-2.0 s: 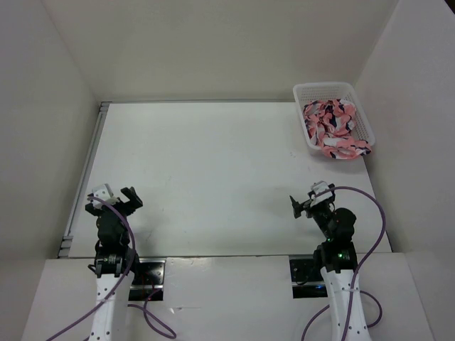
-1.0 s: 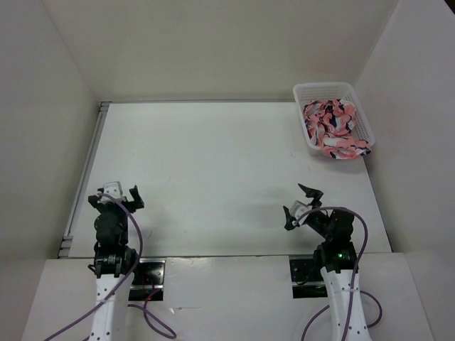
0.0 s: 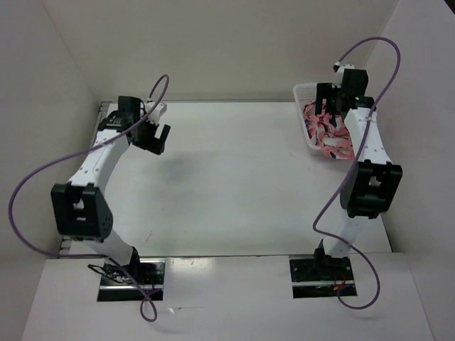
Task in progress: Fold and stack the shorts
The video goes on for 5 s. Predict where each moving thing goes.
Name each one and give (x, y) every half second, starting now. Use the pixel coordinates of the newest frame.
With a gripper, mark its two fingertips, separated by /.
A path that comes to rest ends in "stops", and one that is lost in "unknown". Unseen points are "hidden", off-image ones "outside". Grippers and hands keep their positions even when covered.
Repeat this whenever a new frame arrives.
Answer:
pink shark-print shorts: (334, 129) (334, 129) (334, 129) (334, 129) (334, 129) (334, 127) (332, 100) (308, 69) (243, 153) (241, 169) (238, 169)
robot's left gripper: (142, 141)/(163, 150) (167, 148)/(184, 157) (168, 147)/(185, 157) (168, 147)/(184, 157) (167, 145)/(183, 156) (166, 145)/(183, 156) (166, 137)/(183, 148) (154, 114)/(174, 128) (141, 112)/(163, 123) (211, 145)/(221, 165) (191, 148)/(205, 164)
robot's right gripper: (318, 108)/(340, 108) (324, 117)/(341, 118) (329, 125)/(331, 125) (326, 124)/(345, 125) (323, 130)/(341, 127) (331, 127)/(331, 127) (359, 67)/(359, 67) (318, 13)/(318, 13) (242, 128)/(257, 131) (264, 149)/(283, 143) (273, 170)/(293, 163)

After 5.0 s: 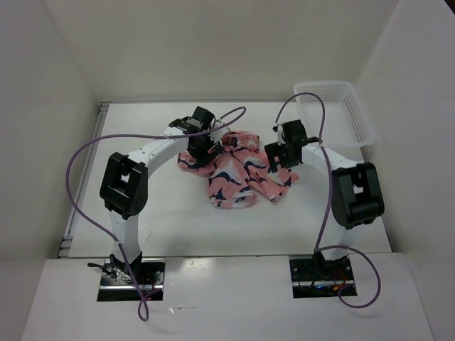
pink shark-print shorts: (238, 169) (237, 169) (217, 144) (202, 151) (201, 152) (201, 152) (206, 164) (206, 170) (206, 170) (207, 170) (207, 174)
robot's left gripper: (191, 148)/(205, 164) (196, 163)/(196, 163) (165, 142)/(165, 142) (154, 169)/(155, 169) (154, 169)/(155, 168) (147, 171)/(148, 171) (148, 190)/(155, 188) (122, 145)/(142, 145) (138, 136)/(157, 135) (148, 138)/(165, 138) (164, 144)/(164, 144)
robot's right gripper: (273, 170)/(293, 163) (279, 169)/(279, 169) (262, 92)/(283, 84) (238, 174)/(256, 166) (229, 190)/(247, 194) (243, 186)/(243, 186) (270, 184)/(277, 184) (244, 119)/(261, 114) (233, 111)/(249, 106) (240, 119)/(253, 116) (241, 127)/(253, 124)

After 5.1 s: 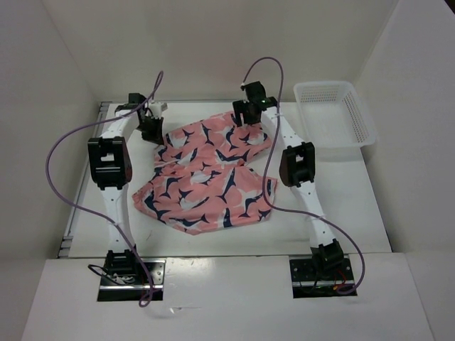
pink shark-print shorts: (208, 175) (214, 184) (215, 184) (223, 161) (233, 134) (244, 111) (227, 141) (212, 162) (211, 175) (209, 188) (208, 200)
robot's left gripper: (164, 145)/(164, 145) (173, 154)/(173, 154) (171, 151)/(171, 151) (154, 85)/(154, 85) (152, 53)/(152, 53) (154, 69)/(154, 69) (157, 89)/(157, 89) (163, 114)/(163, 114) (154, 120)/(154, 120) (151, 150)/(151, 150) (154, 174)/(154, 174)
robot's right gripper: (239, 125)/(256, 122) (243, 119)/(259, 116) (252, 119)/(252, 119) (252, 65)/(252, 65) (308, 5)/(308, 5) (343, 14)/(343, 14) (269, 39)/(269, 39) (249, 77)/(249, 77) (237, 97)/(237, 97) (255, 169)/(255, 169) (257, 196)/(257, 196)

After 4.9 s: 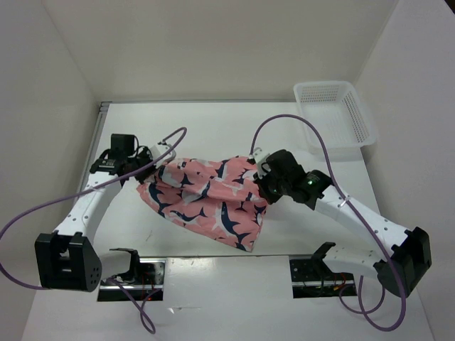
pink shark-print shorts: (208, 199) (208, 203) (210, 203) (210, 203) (209, 203) (208, 203) (206, 203) (210, 186) (215, 170) stops
robot's left gripper: (154, 170)/(154, 170) (150, 180)/(151, 182) (140, 179)/(146, 198) (158, 162)/(167, 176) (151, 198)/(157, 214) (149, 142)/(166, 160) (143, 164)/(161, 174) (159, 161)/(163, 162) (147, 152)/(166, 153) (152, 179)/(172, 183) (151, 184)/(171, 191)
robot's right gripper: (260, 194)/(260, 194) (238, 216)/(238, 215) (236, 236)/(242, 216) (251, 180)/(258, 176) (255, 189)/(260, 188) (255, 176)/(272, 173) (255, 185)/(266, 185) (256, 157)/(256, 157) (261, 146)/(278, 147) (267, 183)/(268, 183) (253, 203)/(254, 203)

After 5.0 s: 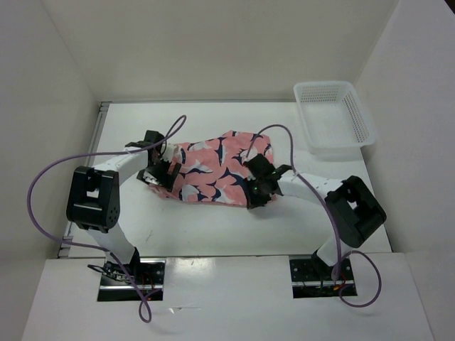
pink shark-print shorts: (215, 170) (215, 171) (215, 172) (211, 169) (207, 164) (214, 162) (234, 167) (248, 172) (248, 173) (248, 173) (253, 171)
robot's left gripper: (151, 184)/(171, 191) (138, 168)/(159, 171) (139, 177)/(158, 174) (162, 178)/(162, 178) (145, 143)/(145, 143) (199, 127)/(199, 127) (239, 136)/(239, 136) (267, 165)/(271, 171) (269, 150)/(277, 164) (203, 152)/(217, 158) (218, 163)/(232, 168)
robot's right gripper: (249, 206)/(251, 206) (231, 194)/(238, 191) (227, 184)/(233, 179) (243, 167)/(251, 163) (247, 176)/(254, 174) (237, 170)/(243, 169) (255, 158)/(261, 158) (303, 156)/(310, 158) (300, 157)/(312, 160) (269, 169)/(287, 173) (275, 168)/(275, 168)

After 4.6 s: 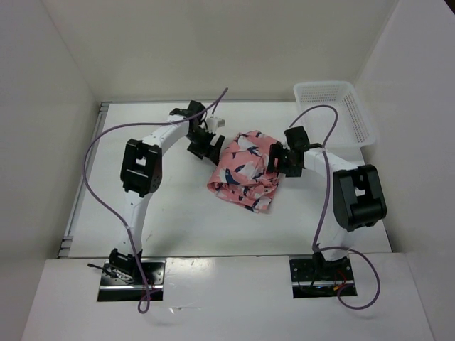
pink shark-print shorts: (248, 173) (255, 171) (257, 171) (258, 172) (254, 170) (193, 142) (137, 135) (107, 134) stops
robot's left gripper: (204, 159)/(219, 165) (217, 163)/(231, 168) (215, 136)/(229, 141) (230, 162)/(243, 168) (240, 177)/(240, 177) (190, 149)/(190, 149) (116, 142)/(116, 142) (78, 133)/(96, 139) (81, 92)/(105, 100) (202, 145)/(215, 166) (239, 214)/(242, 235)
robot's right gripper: (267, 172)/(285, 175) (277, 167)/(277, 167) (274, 171)/(290, 173) (276, 173)/(293, 174) (281, 132)/(295, 131) (286, 113)/(301, 111) (284, 102)/(299, 100) (279, 103)/(295, 99) (279, 102)/(296, 97) (288, 148)/(311, 140) (312, 163)/(341, 162)

